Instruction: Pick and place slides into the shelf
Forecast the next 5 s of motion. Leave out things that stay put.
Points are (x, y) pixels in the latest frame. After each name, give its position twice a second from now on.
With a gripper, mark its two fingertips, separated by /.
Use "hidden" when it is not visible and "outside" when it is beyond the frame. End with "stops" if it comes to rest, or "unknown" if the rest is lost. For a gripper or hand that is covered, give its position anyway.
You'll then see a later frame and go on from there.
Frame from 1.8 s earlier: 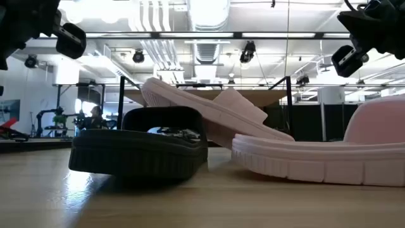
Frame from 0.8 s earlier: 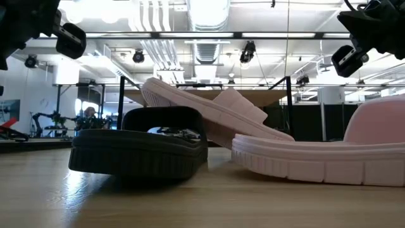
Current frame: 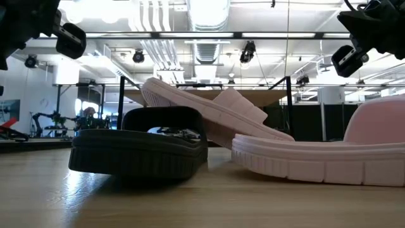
pink slide sandal: (216, 115) (216, 115) (216, 115) (216, 115) (216, 115) (216, 115) (216, 115) (216, 115) (216, 115) (216, 111) (216, 105)
robot's right gripper: (339, 17)/(339, 17) (339, 17)/(339, 17) (333, 21)/(333, 21) (326, 17)/(326, 17) (311, 8)/(311, 8) outside (276, 41)/(276, 42) (245, 54)/(259, 58) (219, 88)/(244, 90) (226, 113)/(246, 110) (254, 129)/(259, 127)

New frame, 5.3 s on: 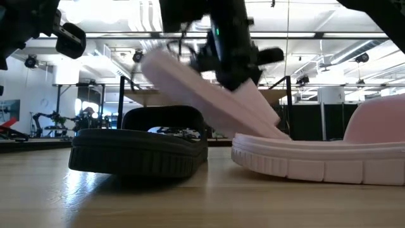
pink slide sandal: (216, 101) (198, 22) (195, 13) (189, 51) (201, 80) (199, 81) (196, 83) (195, 84) (189, 81) (180, 80) (180, 80)
robot's right gripper: (244, 113)/(244, 113) (206, 19)/(207, 19) (194, 15)/(194, 15) (190, 55)/(190, 54) (199, 81)/(199, 80) (193, 85)/(193, 84) (195, 88)/(195, 86) (194, 87)/(194, 82) (192, 62)/(193, 57) (196, 64)/(198, 59) (174, 51)/(174, 51)

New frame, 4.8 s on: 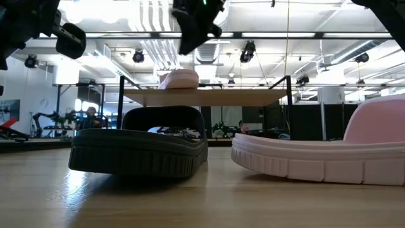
pink slide sandal: (180, 80) (180, 80) (182, 81) (190, 83) (190, 83) (190, 83) (192, 83) (197, 81) stops
robot's right gripper: (179, 54)/(183, 54) (172, 57)/(173, 57) (181, 81)/(181, 81) (195, 82)/(196, 82) (147, 42)/(147, 42) (169, 74)/(169, 74) (187, 88)/(187, 88) (186, 77)/(187, 77) (196, 62)/(196, 62) (221, 79)/(222, 79) (218, 88)/(218, 88)

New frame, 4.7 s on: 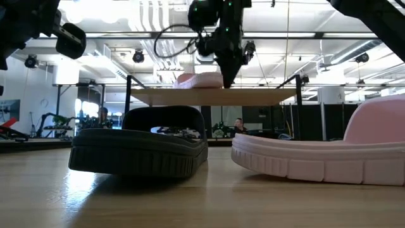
pink slide sandal: (199, 81) (196, 81) (194, 81) (191, 80) (193, 80) (205, 82) (212, 82) (212, 82) (211, 83) (205, 83) (198, 83)
wooden shelf with black frame: (213, 106) (213, 106) (213, 106) (213, 106) (215, 106) (225, 107) (228, 107) (228, 107) (227, 107) (222, 107) (218, 106)
robot's right gripper: (226, 89)/(226, 89) (211, 83)/(211, 83) (193, 62)/(193, 62) (162, 65)/(162, 65) (169, 87)/(169, 87) (188, 88)/(188, 88) (189, 80)/(190, 80) (233, 74)/(233, 74) (240, 88)/(240, 88) (221, 90)/(221, 90) (209, 84)/(209, 84)

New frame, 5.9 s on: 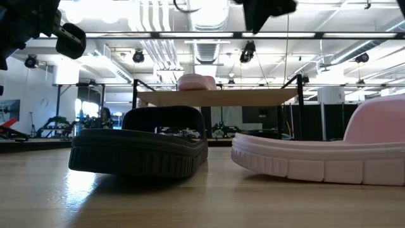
pink slide sandal: (342, 148) (342, 148) (342, 148) (342, 148) (348, 141) (293, 87) (249, 48) (241, 38) (242, 54) (237, 73) (234, 79)
robot's right gripper: (249, 33)/(253, 35) (310, 39)/(328, 42) (349, 78)/(371, 73) (380, 120)/(397, 108) (395, 127)/(403, 119) (328, 114)/(328, 113) (220, 4)/(220, 3) (227, 18)/(227, 18) (237, 50)/(237, 50) (230, 66)/(230, 66) (227, 73)/(227, 73)

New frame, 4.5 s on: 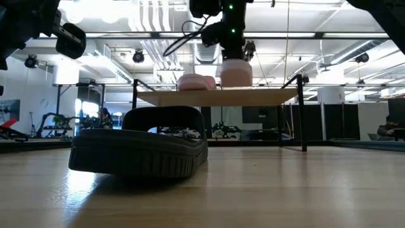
pink slide sandal: (237, 73) (234, 79) (234, 81) (232, 80) (232, 80) (232, 80) (234, 81) (236, 81) (234, 82) stops
robot's right gripper: (230, 66)/(230, 66) (227, 73)/(227, 73) (227, 81)/(227, 81) (228, 82)/(228, 79) (233, 79)/(234, 74) (234, 77)/(236, 74) (236, 82)/(238, 78) (232, 81)/(235, 76) (235, 81)/(238, 77) (234, 75)/(236, 71) (187, 49)/(191, 51)

